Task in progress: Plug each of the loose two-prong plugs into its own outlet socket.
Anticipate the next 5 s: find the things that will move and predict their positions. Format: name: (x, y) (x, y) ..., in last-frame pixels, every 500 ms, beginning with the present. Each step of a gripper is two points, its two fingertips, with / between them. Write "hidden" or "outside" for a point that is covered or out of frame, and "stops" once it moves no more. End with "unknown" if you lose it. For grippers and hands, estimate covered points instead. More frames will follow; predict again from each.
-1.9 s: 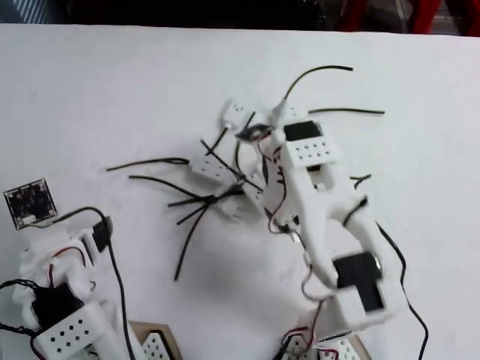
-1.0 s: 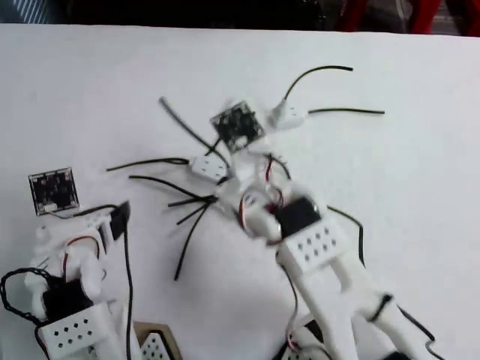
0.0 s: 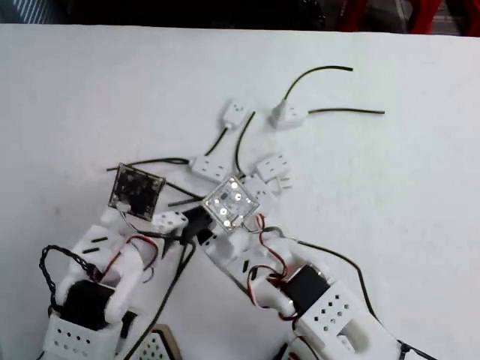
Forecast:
white outlet socket with black wire: (210, 168) (210, 168) (210, 168) (210, 168) (210, 166) (217, 152) (210, 166) (200, 175) (210, 197) (216, 216) (213, 224)
white two-prong plug with black wire: (208, 216) (192, 204) (182, 188) (191, 167) (201, 164) (209, 152) (201, 165) (191, 176) (202, 201) (209, 220) (205, 228)
left gripper: (211, 218)/(203, 207) (201, 206)/(194, 196) (194, 193)/(188, 183) (198, 180)/(193, 164) (205, 177)/(203, 157) (211, 162)/(210, 150) (198, 180)/(201, 156) (186, 195)/(190, 170) (199, 218)/(202, 196) (198, 231)/(198, 215) (181, 232)/(179, 221)
right gripper: (198, 228)/(213, 210) (232, 189)/(245, 180) (264, 157)/(275, 155) (283, 151)/(292, 149) (287, 148)/(296, 146) (287, 148)/(296, 146) (287, 148)/(296, 146) (289, 148)/(298, 147) (291, 148)/(300, 148) (273, 161)/(283, 159) (247, 180)/(258, 175)

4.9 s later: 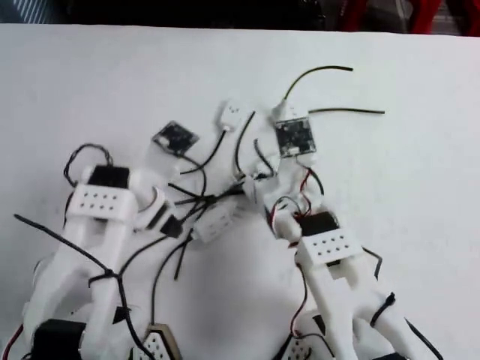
white outlet socket with black wire: (213, 224) (213, 224) (213, 224) (214, 223) (207, 232) (200, 237) stops
white two-prong plug with black wire: (205, 228) (205, 228) (205, 228) (207, 227) (199, 235) (192, 241) stops
left gripper: (181, 234)/(179, 222) (182, 223)/(179, 214) (223, 229)/(217, 219) (223, 233)/(221, 218) (213, 237)/(210, 223) (200, 236)/(196, 224) (182, 231)/(179, 221) (159, 237)/(157, 228) (153, 240)/(151, 230) stops
right gripper: (248, 178)/(259, 174) (241, 184)/(252, 180) (276, 154)/(285, 150) (281, 152)/(291, 147) (282, 151)/(293, 147) (279, 152)/(290, 148) (259, 171)/(269, 166) (217, 215)/(227, 209) (204, 222)/(214, 214) (199, 223)/(209, 214) (198, 220)/(209, 214)

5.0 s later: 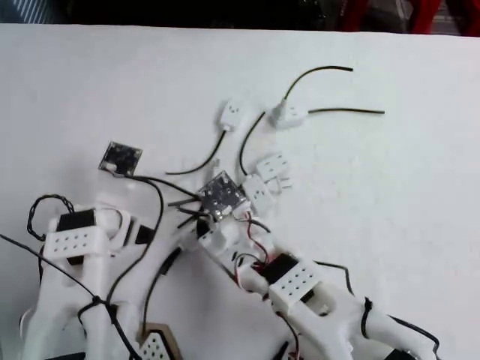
white outlet socket with black wire: (197, 236) (197, 234) (196, 239) (195, 242) (217, 220) (270, 164) (316, 120) (329, 122) (359, 118) (363, 116) (363, 116)
white two-prong plug with black wire: (189, 240) (190, 238) (190, 243) (191, 246) (215, 224) (275, 166) (324, 120) hidden hidden (365, 107) (365, 107)
left gripper: (153, 240)/(151, 230) (153, 240)/(151, 230) (153, 240)/(151, 230) (153, 240)/(151, 230) (153, 240)/(151, 230) (153, 240)/(151, 230) (153, 240)/(151, 230) (153, 240)/(151, 231) (151, 241)/(150, 232) (143, 240)/(142, 229) (143, 240)/(142, 229)
right gripper: (198, 220)/(209, 214) (203, 221)/(213, 214) (194, 234)/(206, 223) (189, 244)/(203, 230) (212, 227)/(226, 212) (271, 174)/(282, 156) (318, 132)/(327, 111) (321, 132)/(330, 108) (303, 138)/(312, 111) (245, 184)/(263, 171) (249, 196)/(269, 184)

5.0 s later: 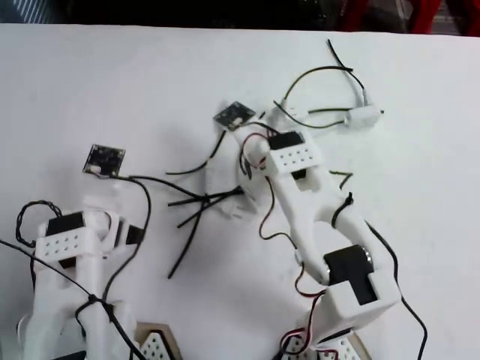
white outlet socket with black wire: (255, 193) (240, 213) (241, 227) stops
white two-prong plug with black wire: hidden hidden hidden hidden hidden (265, 180) (266, 184) (267, 188) (265, 209) (259, 211) (264, 216)
white two-prong plug with black wire: (230, 209) (217, 219) (214, 224) stops
white two-prong plug with black wire: (212, 178) (205, 179) (202, 181) stops
right gripper: (249, 196)/(269, 184) (239, 210)/(261, 198) (259, 216)/(276, 200) (263, 214)/(277, 198) (264, 205)/(278, 189) (265, 196)/(279, 180) (265, 196)/(278, 181) (264, 195)/(276, 181) (260, 215)/(274, 202) (245, 227)/(264, 207) (255, 228)/(269, 210)

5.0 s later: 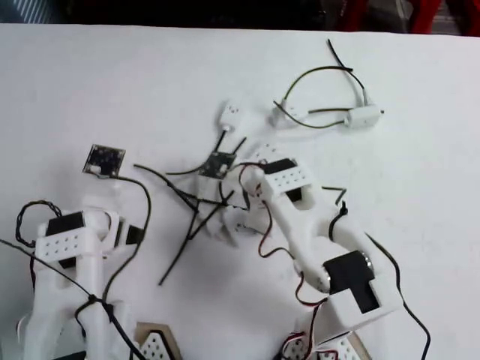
white two-prong plug with black wire: (264, 216) (265, 216) (266, 217) (267, 217) (265, 217) (267, 216) (259, 197) (251, 178) (262, 172) (280, 185) (291, 223)
right gripper: (255, 228)/(269, 210) (257, 227)/(270, 210) (260, 227)/(271, 210) (263, 227)/(273, 210) (258, 227)/(271, 210) (263, 225)/(273, 209) (250, 200)/(263, 189) (237, 175)/(253, 169) (248, 164)/(263, 159) (268, 176)/(284, 174) (280, 225)/(296, 215)

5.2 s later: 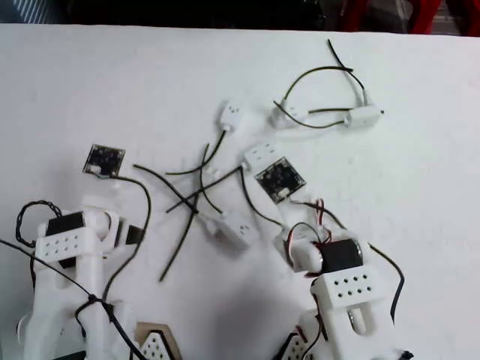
white two-prong plug with black wire: (294, 238) (299, 264) (304, 290) (306, 300) (304, 297) (297, 267) (289, 219) (244, 207) (223, 220) (223, 224) (223, 228)
left gripper: (143, 240)/(142, 229) (143, 240)/(142, 229) (143, 240)/(142, 229) (143, 240)/(142, 229) (143, 240)/(142, 229) (143, 240)/(142, 229) (143, 240)/(142, 229) (143, 238)/(143, 228) (154, 197)/(152, 187) (190, 212)/(188, 201) (227, 227)/(223, 214)
right gripper: (283, 246)/(299, 232) (285, 261)/(300, 249) (287, 276)/(302, 266) (288, 282)/(303, 273) (287, 282)/(301, 273) (283, 261)/(298, 250) (279, 225)/(295, 213) (233, 202)/(248, 196) (211, 213)/(227, 206) (213, 224)/(227, 210) (215, 234)/(228, 214)

